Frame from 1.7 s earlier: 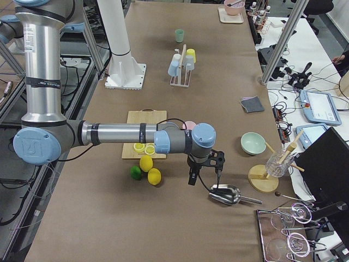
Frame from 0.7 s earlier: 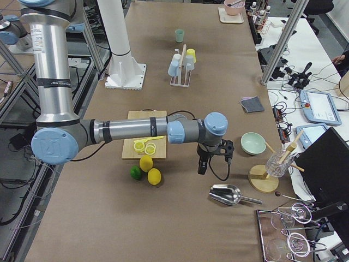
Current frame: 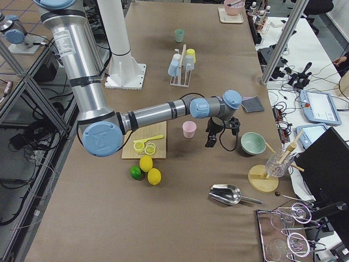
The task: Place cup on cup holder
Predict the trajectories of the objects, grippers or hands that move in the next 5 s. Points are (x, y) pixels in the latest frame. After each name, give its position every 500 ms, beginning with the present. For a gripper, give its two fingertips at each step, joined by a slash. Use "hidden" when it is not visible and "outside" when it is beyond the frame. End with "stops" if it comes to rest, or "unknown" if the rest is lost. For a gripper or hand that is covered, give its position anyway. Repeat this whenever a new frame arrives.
robot's left gripper: outside outside outside outside outside outside outside/(213, 4) outside/(213, 1) outside/(213, 6) (203, 12)/(205, 18) (199, 13)/(201, 19)
robot's right gripper: (206, 134)/(206, 148) (207, 128)/(208, 141) (205, 125)/(206, 138) (202, 125)/(203, 137) (200, 125)/(200, 137) (199, 125)/(198, 137) (197, 125)/(197, 138) (195, 125)/(195, 138) (194, 127)/(194, 139) (192, 127)/(192, 139) (191, 127)/(190, 139)

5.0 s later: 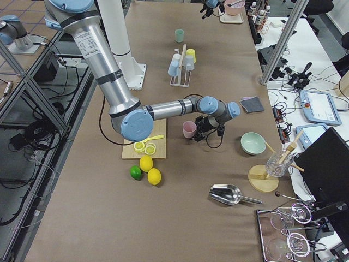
pink cup: (189, 129) (189, 129) (189, 128) (193, 126) (201, 120) (207, 114) (207, 104) (205, 99) (200, 100) (198, 96) (198, 90)
robot's left gripper: (200, 13)/(201, 19) (196, 22)/(197, 27) (193, 28)/(194, 33) (189, 30)/(189, 36) (186, 31)/(186, 38) (184, 32)/(183, 38) (182, 31)/(182, 37) (181, 32)/(181, 38) (179, 32)/(178, 38) (177, 33)/(176, 38) (176, 33)/(176, 38)
robot's right gripper: (191, 127)/(190, 139) (190, 128)/(189, 138) (189, 128)/(188, 137) (193, 125)/(193, 134) (202, 120)/(204, 130) (209, 110)/(212, 120) (209, 96)/(213, 106) (202, 89)/(208, 97) (195, 93)/(202, 96) (192, 90)/(200, 90) (191, 85)/(201, 82)

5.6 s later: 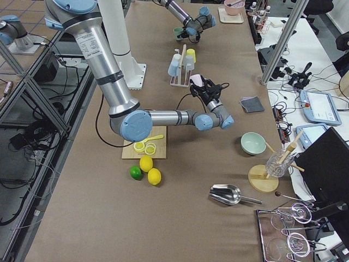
pink cup: (197, 82) (199, 74) (196, 67) (193, 60) (192, 56) (190, 55) (189, 54) (187, 56) (186, 60) (186, 68) (186, 68)
mint green cup: (178, 34) (186, 31) (195, 30) (204, 30) (210, 30) (212, 29) (214, 28) (212, 24) (210, 21) (204, 20) (196, 27)
robot's left gripper: (179, 31)/(179, 36) (185, 31)/(186, 34) (193, 32)/(194, 34) (203, 31)/(204, 32) (210, 32)/(209, 32) (212, 31)/(210, 30) (215, 31)/(212, 30) (216, 29)/(214, 28) (211, 24)/(208, 21) (209, 22)/(206, 19) (199, 31)/(195, 28)
robot's right gripper: (192, 77)/(201, 74) (191, 71)/(200, 68) (190, 63)/(198, 60) (186, 58)/(195, 54) (186, 54)/(194, 50) (185, 53)/(193, 49) (183, 53)/(191, 49) (180, 54)/(188, 50) (180, 56)/(188, 52) (180, 57)/(190, 52) (184, 58)/(195, 53)

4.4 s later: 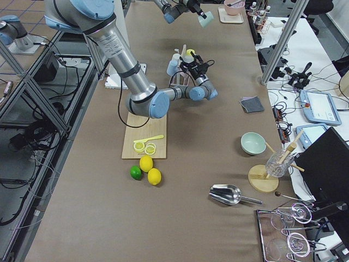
mint green cup: (206, 19) (197, 26) (189, 32) (184, 36) (182, 36) (180, 37) (180, 38) (179, 39) (179, 40) stops
robot's left gripper: (209, 22)/(206, 19) (202, 28)/(199, 25) (190, 37)/(186, 35) (189, 37)/(185, 35) (187, 37)/(182, 36) (184, 40)/(178, 39) (181, 44)/(175, 44) (183, 42)/(177, 41) (184, 41)/(179, 41) (185, 42)/(179, 42) (185, 44)/(180, 44)
robot's right gripper: (180, 57)/(190, 52) (183, 58)/(194, 53) (188, 61)/(199, 56) (193, 60)/(205, 57) (199, 58)/(208, 60) (208, 60)/(213, 68) (210, 74)/(212, 85) (202, 86)/(200, 100) (191, 94)/(189, 109) (178, 107)/(176, 121) (173, 125)/(173, 141)

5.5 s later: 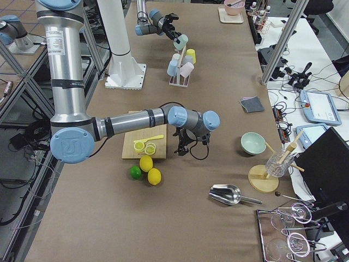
mint green cup: (181, 42) (179, 47) (177, 51) stops
robot's left gripper: (185, 43)/(180, 43) (185, 43)/(179, 44) (190, 38)/(183, 39) (204, 30)/(199, 33) (219, 24)/(216, 31) (223, 17)/(221, 25) (221, 7)/(219, 17) outside/(209, 9) outside/(200, 4) outside/(193, 1) outside/(186, 0)
robot's right gripper: (174, 136)/(175, 152) (178, 146)/(178, 162) (184, 152)/(183, 168) (190, 163)/(187, 180) (193, 166)/(189, 183) (199, 157)/(195, 174) (200, 156)/(196, 173) (200, 156)/(196, 173) (200, 157)/(195, 174) stops

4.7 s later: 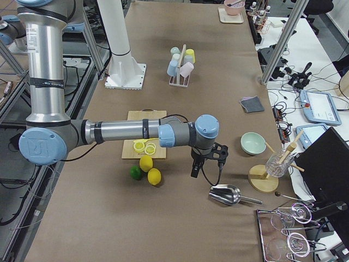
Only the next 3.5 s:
robot's left gripper: outside/(190, 0) outside outside outside outside outside outside outside/(178, 1)

